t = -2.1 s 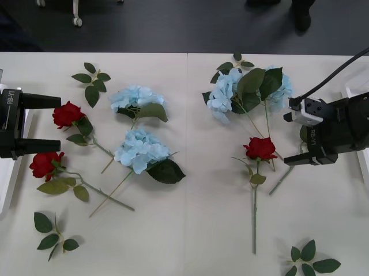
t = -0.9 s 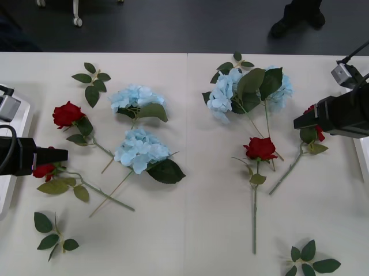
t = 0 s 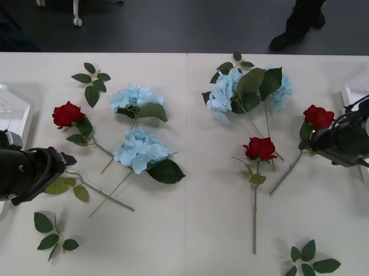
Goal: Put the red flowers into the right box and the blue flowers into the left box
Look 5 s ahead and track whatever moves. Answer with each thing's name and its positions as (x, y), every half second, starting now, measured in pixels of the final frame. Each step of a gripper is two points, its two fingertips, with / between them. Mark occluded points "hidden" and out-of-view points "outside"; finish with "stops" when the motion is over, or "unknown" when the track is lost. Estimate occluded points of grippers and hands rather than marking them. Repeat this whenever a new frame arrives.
red rose: (305, 144) (305, 144) (301, 143) (296, 140) hidden hidden hidden hidden hidden hidden hidden
red rose: (70, 179) (70, 179) (70, 179) (70, 179) (72, 171) (76, 157) (79, 144) (74, 122) (79, 98) (104, 88) (134, 81)
blue hydrangea: (143, 162) (143, 162) (143, 162) (143, 162) (143, 161) (143, 158) (144, 156) (146, 153) (149, 168) (149, 171) (148, 171)
robot's left gripper: (72, 162)/(44, 187) (82, 159)/(54, 183) (84, 158)/(60, 182) (84, 162)/(60, 185) (84, 168)/(73, 180) (80, 171)/(80, 172) (87, 142)/(87, 142) (92, 125)/(92, 125) (100, 113)/(100, 113) (110, 122)/(110, 122) (141, 103)/(141, 102)
robot's right gripper: (301, 147)/(330, 161) (279, 147)/(307, 158) (286, 150)/(298, 153) (297, 153)/(297, 153) (346, 124)/(346, 124) outside outside outside outside outside (338, 73)/(354, 59)

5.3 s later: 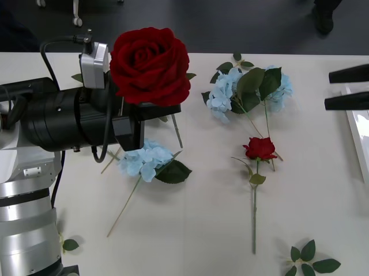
red rose: (153, 76) (158, 76) (159, 76) (159, 76) (159, 77) (159, 78) (159, 79) (169, 57) (234, 57) (359, 66) hidden
robot's left gripper: (179, 102)/(179, 101) (184, 102)/(184, 101) (184, 102)/(184, 101) (184, 102)/(184, 101) (184, 102)/(184, 101) (184, 102)/(184, 101) (184, 102)/(184, 102) (186, 121)/(182, 85) (185, 130)/(181, 88) (173, 117)/(164, 86) (134, 117)/(119, 110)
robot's right gripper: (326, 103)/(329, 81) (267, 155)/(271, 136) (206, 156)/(215, 141) (197, 136)/(208, 120) (173, 133)/(183, 115) (156, 139)/(166, 124) (162, 128)/(162, 127) (163, 125)/(163, 124) (213, 128)/(214, 127) (328, 91)/(328, 91) outside

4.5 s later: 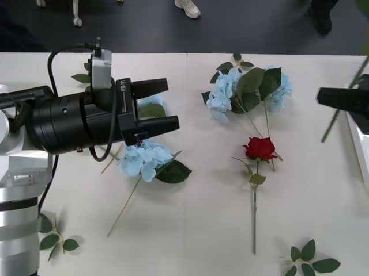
red rose: (359, 66) hidden hidden hidden hidden hidden hidden (363, 109) stops
red rose: (86, 133) (86, 133) (86, 133) (86, 133) (86, 133) (86, 133) (86, 133) (86, 133) (86, 135) (86, 135) (93, 120)
robot's left gripper: (173, 117)/(164, 86) (134, 117)/(119, 110) (115, 120)/(91, 134) (95, 123)/(70, 150) (94, 123)/(71, 150) (103, 129)/(80, 153) (109, 138)/(88, 162) (109, 138)/(89, 160) (106, 143)/(92, 158) (101, 151)/(100, 151) (99, 124)/(99, 124)
robot's right gripper: (328, 91)/(328, 91) outside outside outside outside outside outside outside (360, 109)/outside (311, 114)/(340, 109) (294, 120)/(317, 107)

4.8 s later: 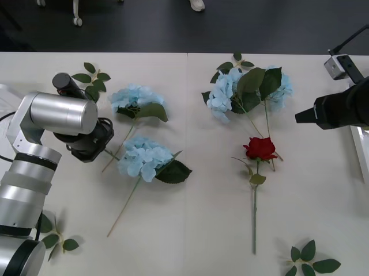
red rose: (86, 134) (104, 98) (121, 62) (142, 42) (160, 44) (166, 45) (164, 47) (160, 49) (225, 32) (332, 26) hidden
blue hydrangea: (148, 171) (146, 167) (144, 163) stops
robot's left gripper: (104, 145)/(103, 145) (90, 92)/(89, 93) (122, 76)/(122, 76) (167, 88)/(167, 87) (182, 88)/(182, 88) (193, 94)/(193, 93) (193, 94)/(193, 93) (194, 102)/(192, 84) (196, 119)/(191, 72) (195, 121)/(189, 74) (168, 113)/(156, 80)
robot's right gripper: (298, 118)/(325, 111) (297, 114)/(311, 93) (308, 152)/(307, 122) (269, 166)/(264, 141) (216, 153)/(215, 130) (168, 152)/(173, 130) (170, 137)/(171, 134) (171, 134)/(171, 134) (210, 126)/(210, 125) (300, 92)/(300, 92) outside

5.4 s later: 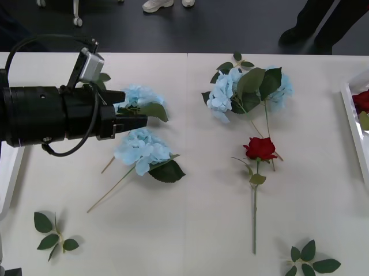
blue hydrangea: (136, 114) (136, 114) (136, 114) (136, 114) (136, 114) (136, 114) (136, 113) (127, 103) (61, 86) hidden hidden
robot's left gripper: (143, 119)/(124, 99) (132, 130)/(103, 120) (135, 126)/(105, 120) (125, 119)/(96, 114) (135, 132)/(108, 124) (145, 138)/(118, 130) (135, 137)/(127, 134) (122, 126)/(121, 126) (72, 112)/(72, 112) outside outside
robot's right gripper: outside outside outside outside outside outside outside (332, 110)/(356, 110) (293, 115)/(315, 111) (259, 118)/(280, 114) (257, 118)/(280, 118)

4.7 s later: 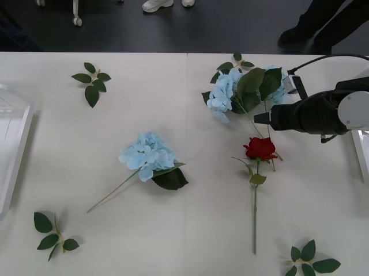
blue hydrangea: (267, 99) (267, 99) (267, 99) (267, 99) (267, 99) (265, 100) (285, 76) (309, 48) (321, 37) (295, 50) (254, 43)
robot's left gripper: outside outside outside outside (30, 122)/outside (77, 156)/(47, 145) (106, 186)/(83, 163) (126, 193)/(105, 171) (135, 192)/(116, 171) (134, 192)/(115, 171) (131, 187)/(123, 179)
robot's right gripper: (255, 119)/(277, 117) (258, 123)/(280, 123) (250, 126)/(274, 128) (248, 120)/(271, 124) (258, 123)/(265, 124) (262, 126)/(262, 126) (266, 120)/(267, 120) (322, 76)/(322, 76) (332, 74)/(332, 74) (300, 104)/(300, 104) (247, 92)/(247, 92)

